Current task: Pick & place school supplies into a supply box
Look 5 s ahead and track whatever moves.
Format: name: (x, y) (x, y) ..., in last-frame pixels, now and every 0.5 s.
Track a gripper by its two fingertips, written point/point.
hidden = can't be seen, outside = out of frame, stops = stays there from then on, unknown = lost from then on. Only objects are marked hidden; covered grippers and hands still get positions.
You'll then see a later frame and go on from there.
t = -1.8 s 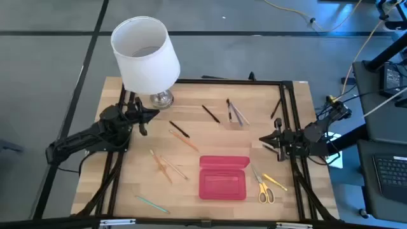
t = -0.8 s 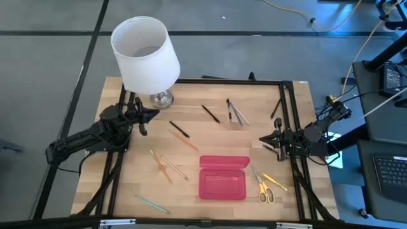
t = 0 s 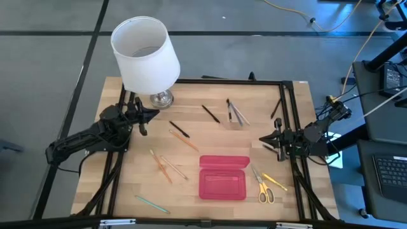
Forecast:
robot's right gripper: (259, 139)/(259, 139) (259, 139)/(259, 139) (259, 139)/(259, 139) (259, 139)/(259, 139) (259, 139)/(259, 139) (259, 139)/(259, 139) (259, 139)/(259, 139) (259, 139)/(259, 139) (259, 140)/(259, 139) (260, 142)/(260, 137) (263, 135)/(264, 131)

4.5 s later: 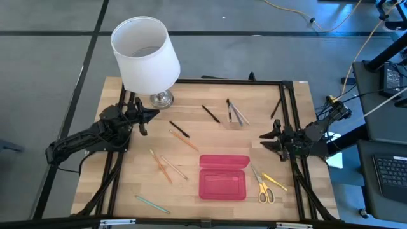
black pen: (275, 152) (275, 152) (275, 152) (275, 152) (275, 152) (275, 152) (276, 152) (276, 151) (275, 149) (269, 147) (259, 148)
robot's right gripper: (260, 142)/(260, 137) (263, 135)/(264, 131) (266, 146)/(269, 143) (268, 148)/(270, 144) (267, 148)/(270, 143) (267, 146)/(271, 141) (269, 150)/(272, 145) (270, 148)/(271, 147) (273, 147)/(274, 146) (274, 136)/(275, 135) (253, 136)/(254, 135)

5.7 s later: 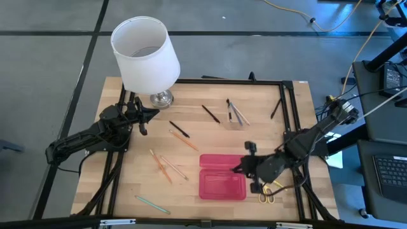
black pen: (243, 171) (235, 182) (230, 188) hidden hidden hidden (224, 195) stops
robot's left gripper: (160, 110)/(160, 111) (160, 110)/(160, 111) (160, 111)/(160, 111) (160, 111)/(160, 111) (160, 111)/(160, 111) (160, 111)/(160, 111) (160, 111)/(160, 112) (159, 122)/(158, 127) (161, 133)/(158, 139) (168, 143)/(166, 149) (161, 150)/(159, 155)
robot's right gripper: (235, 172)/(234, 171) (226, 183)/(226, 182) (223, 187)/(223, 185) (219, 190)/(219, 189) (218, 189)/(219, 187) (219, 191)/(219, 189) (220, 192)/(220, 188) (244, 192)/(245, 187) (251, 174)/(252, 170) stops

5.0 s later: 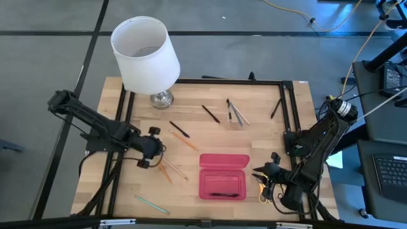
orange pencil: (161, 167) (161, 167) (164, 163) (167, 158) (166, 160) (173, 156) (179, 162) (204, 180) (219, 190) (223, 186) (223, 181)
pale wooden pencil: (174, 167) (174, 167) (178, 158) (183, 148) (185, 142) stops
robot's left gripper: (162, 150)/(160, 155) (155, 151)/(154, 156) (153, 154)/(152, 158) (152, 157)/(152, 157) (155, 161)/(155, 162) (157, 156)/(157, 156) (177, 164)/(176, 164) (192, 184)/(192, 184) (208, 192)/(207, 193) (209, 187)/(209, 188) (208, 185)/(208, 186)
robot's right gripper: (252, 174)/(253, 170) (252, 175)/(253, 171) (252, 175)/(253, 171) (252, 175)/(253, 171) (252, 175)/(253, 171) (251, 176)/(253, 173) (251, 177)/(252, 173) (251, 178)/(252, 174) (262, 192)/(263, 189) (272, 202)/(273, 199) (271, 199)/(272, 197)

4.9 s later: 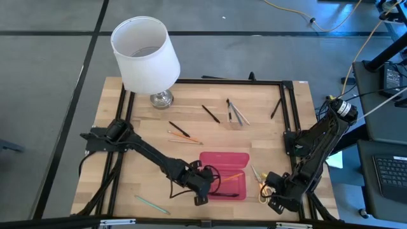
robot's left gripper: (208, 185)/(208, 186) (206, 187)/(206, 187) (207, 187)/(208, 188) (207, 187)/(208, 189) (208, 184)/(209, 189) (215, 189)/(214, 196) (209, 190)/(206, 197) (194, 179)/(191, 186) (190, 171)/(187, 177) stops
robot's right gripper: (272, 201)/(274, 198) (272, 200)/(273, 197) (272, 200)/(274, 197) (272, 200)/(274, 197) (273, 197)/(274, 194) (273, 197)/(274, 194) (269, 191)/(271, 189) (269, 190)/(271, 187) (267, 185)/(270, 179) (267, 180)/(270, 173) (267, 179)/(269, 173)

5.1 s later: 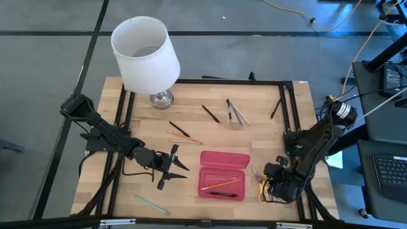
yellow pen: (274, 182) (274, 183) (273, 185) (269, 189) (245, 189) (230, 188) (229, 188) (228, 189) stops
robot's right gripper: (267, 180)/(268, 175) (267, 179)/(268, 175) (267, 179)/(268, 177) (264, 185)/(265, 183) (232, 192)/(232, 189) (221, 186)/(221, 184) (222, 187)/(222, 185) (222, 188)/(222, 184) (243, 197)/(244, 193) (262, 197)/(265, 194) (263, 195)/(266, 192)

